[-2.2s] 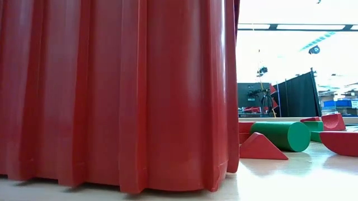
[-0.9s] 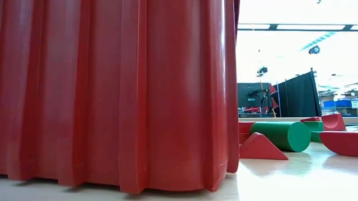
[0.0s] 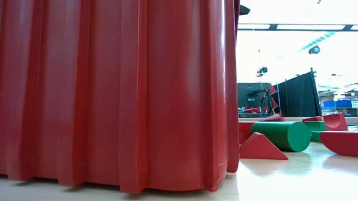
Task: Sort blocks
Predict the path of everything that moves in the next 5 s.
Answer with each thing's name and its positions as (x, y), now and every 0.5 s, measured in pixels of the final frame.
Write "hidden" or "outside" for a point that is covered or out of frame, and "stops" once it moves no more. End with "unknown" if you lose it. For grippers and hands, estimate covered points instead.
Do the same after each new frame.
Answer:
green cylinder block: (280, 136) (271, 137) stops
red rectangular block: (272, 125) (314, 133) (331, 136) stops

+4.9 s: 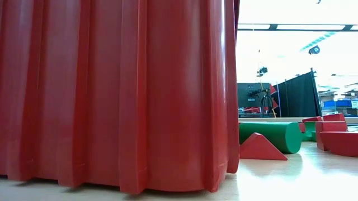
natural wood block: hidden hidden hidden hidden (243, 1) (271, 123) hidden hidden hidden hidden hidden

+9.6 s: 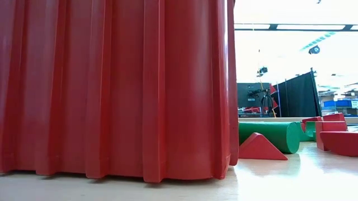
red plastic bin: (119, 88) (116, 84) (114, 80) (114, 80) (114, 80) (114, 80) (114, 80) (114, 80) (113, 80) stops

